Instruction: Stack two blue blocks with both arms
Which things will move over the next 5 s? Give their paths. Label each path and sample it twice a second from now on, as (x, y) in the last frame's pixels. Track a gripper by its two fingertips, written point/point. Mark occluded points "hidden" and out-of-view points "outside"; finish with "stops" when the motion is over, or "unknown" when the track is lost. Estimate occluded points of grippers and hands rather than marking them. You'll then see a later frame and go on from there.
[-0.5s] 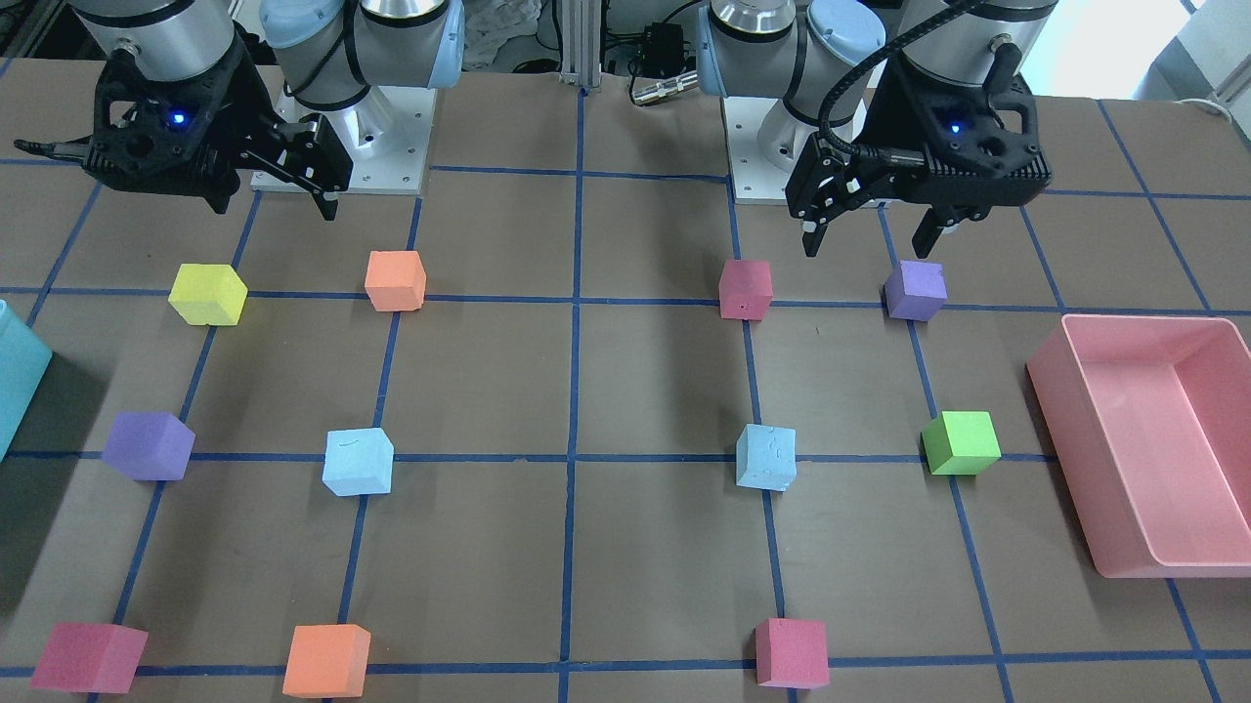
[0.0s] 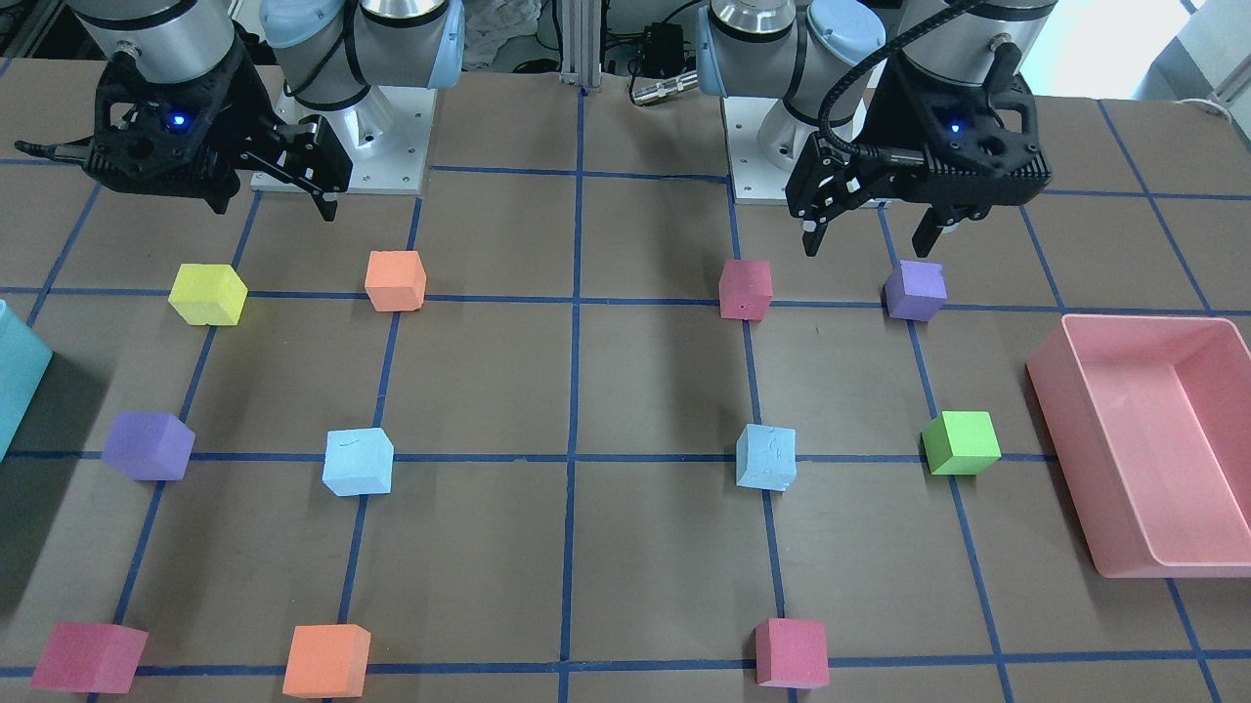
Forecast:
light blue block: (358, 461) (358, 461) (358, 461) (358, 461) (358, 461) (378, 476) (401, 494) (440, 504) (499, 505) (559, 506) (566, 501)
robot's left gripper: (911, 254)/(811, 253) (912, 254)/(811, 253) (912, 254)/(811, 252) (911, 255)/(810, 253) (880, 320)/(789, 319) (842, 424)/(762, 422) (818, 448)/(746, 446) (809, 453)/(739, 450) (803, 450)/(735, 448) (787, 456)/(748, 454) (789, 459)/(753, 457)
robot's right gripper: (329, 215)/(229, 208) (338, 250)/(241, 245) (347, 380)/(256, 375) (373, 445)/(290, 442) (399, 444)/(325, 442) (390, 460)/(337, 459) (384, 482)/(336, 477) (502, 514)/(455, 507) (576, 510)/(530, 504) (582, 495)/(538, 489) (590, 496)/(546, 491)

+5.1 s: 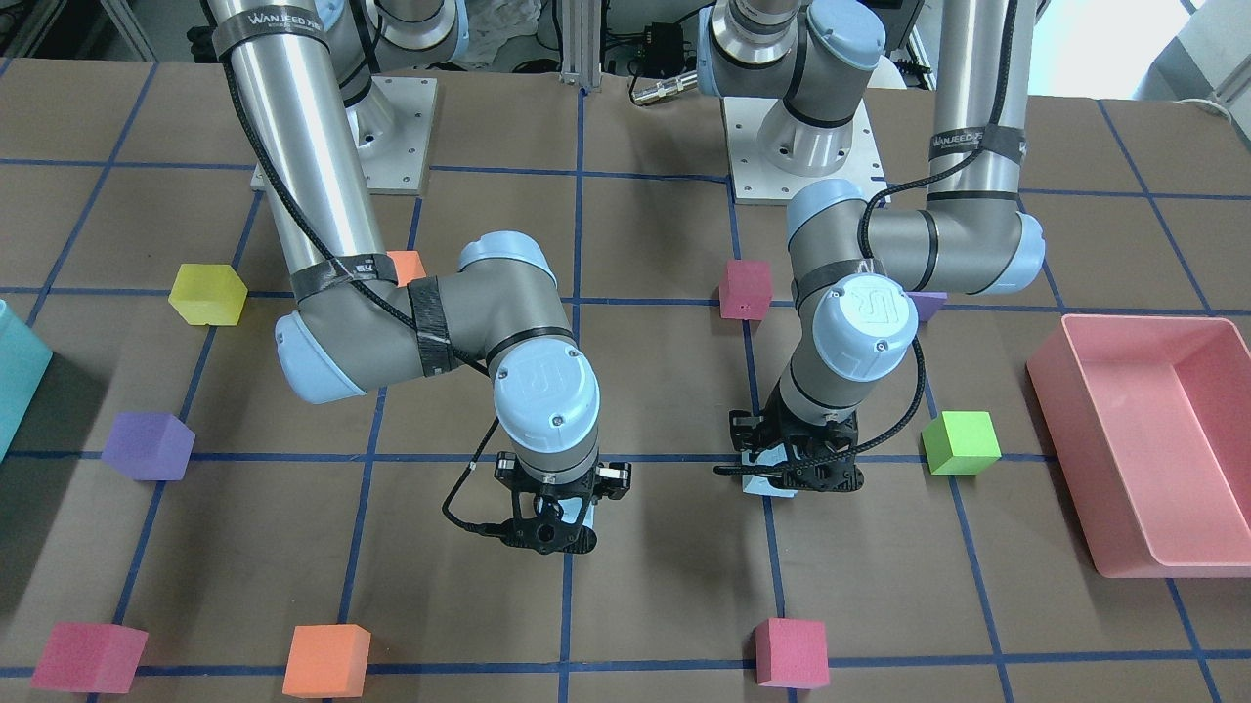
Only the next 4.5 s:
light blue block: (768, 465) (760, 473) (747, 481) (683, 486) (641, 485) (600, 483) (569, 482) stops
robot's left gripper: (790, 459)/(753, 457) (792, 464)/(754, 463) (773, 472)/(734, 470) (707, 474)/(664, 475) (623, 492)/(579, 493) (598, 482)/(556, 483) (592, 479)/(551, 479) (599, 477)/(540, 477) (619, 466)/(538, 467) (740, 423)/(649, 415)
robot's right gripper: (590, 496)/(546, 491) (602, 495)/(528, 488) (531, 478)/(448, 467) (371, 404)/(279, 383) (345, 294)/(249, 278) (351, 255)/(256, 244) (352, 241)/(257, 230) (344, 240)/(248, 228) stops

